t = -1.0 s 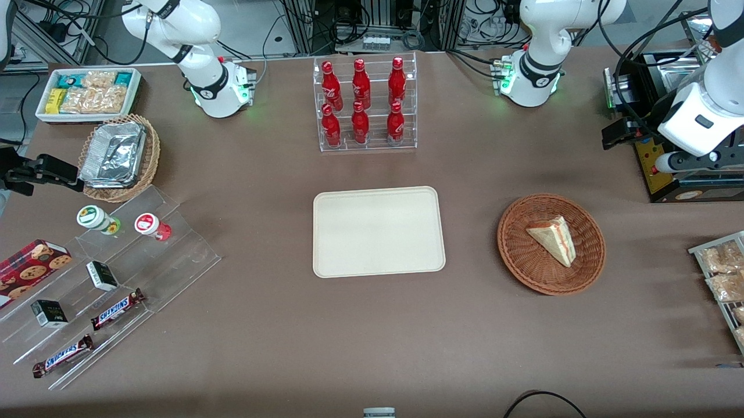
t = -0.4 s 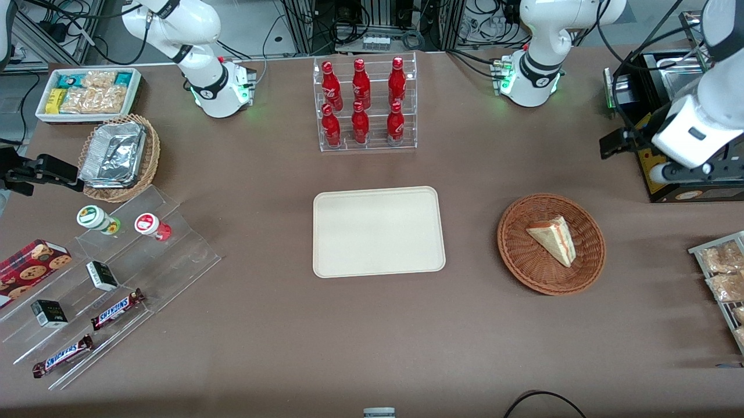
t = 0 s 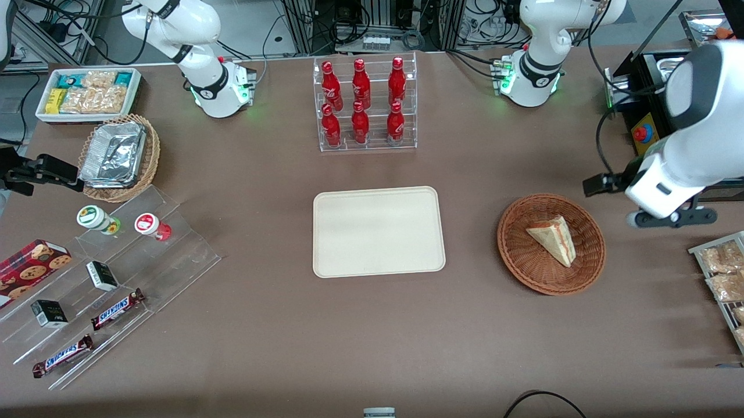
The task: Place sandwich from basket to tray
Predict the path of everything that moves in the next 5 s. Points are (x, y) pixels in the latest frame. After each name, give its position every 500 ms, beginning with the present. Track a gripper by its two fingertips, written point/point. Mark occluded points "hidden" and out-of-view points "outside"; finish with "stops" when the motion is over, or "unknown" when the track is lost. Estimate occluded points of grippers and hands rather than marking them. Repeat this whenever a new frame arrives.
triangular sandwich: (553, 239) (553, 239) (553, 239) (553, 239) (553, 239) (553, 239) (553, 239) (539, 235) (519, 230) (482, 226) (429, 225)
gripper: (588, 193)/(630, 190) (569, 220)/(606, 214) (563, 234)/(593, 216) (558, 244)/(580, 220) (552, 244)/(572, 220) (547, 240)/(567, 217) (544, 240)/(562, 218) (548, 233)/(554, 225) (534, 219)/(538, 215) (480, 207)/(486, 205) (413, 200)/(419, 199)

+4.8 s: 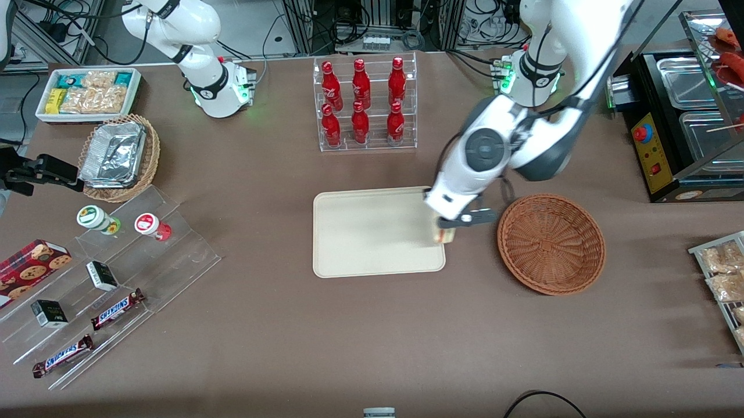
triangular sandwich: (443, 224) (411, 226) (389, 229) stops
gripper: (443, 201)/(449, 200) (391, 203)/(397, 202) (387, 215)/(393, 214) (385, 217)/(390, 216) (380, 218)/(393, 216) (369, 221)/(400, 215) (372, 214)/(407, 209) (441, 210)/(481, 203) (501, 218)/(542, 211) (549, 204)/(590, 196) (580, 170)/(623, 163)

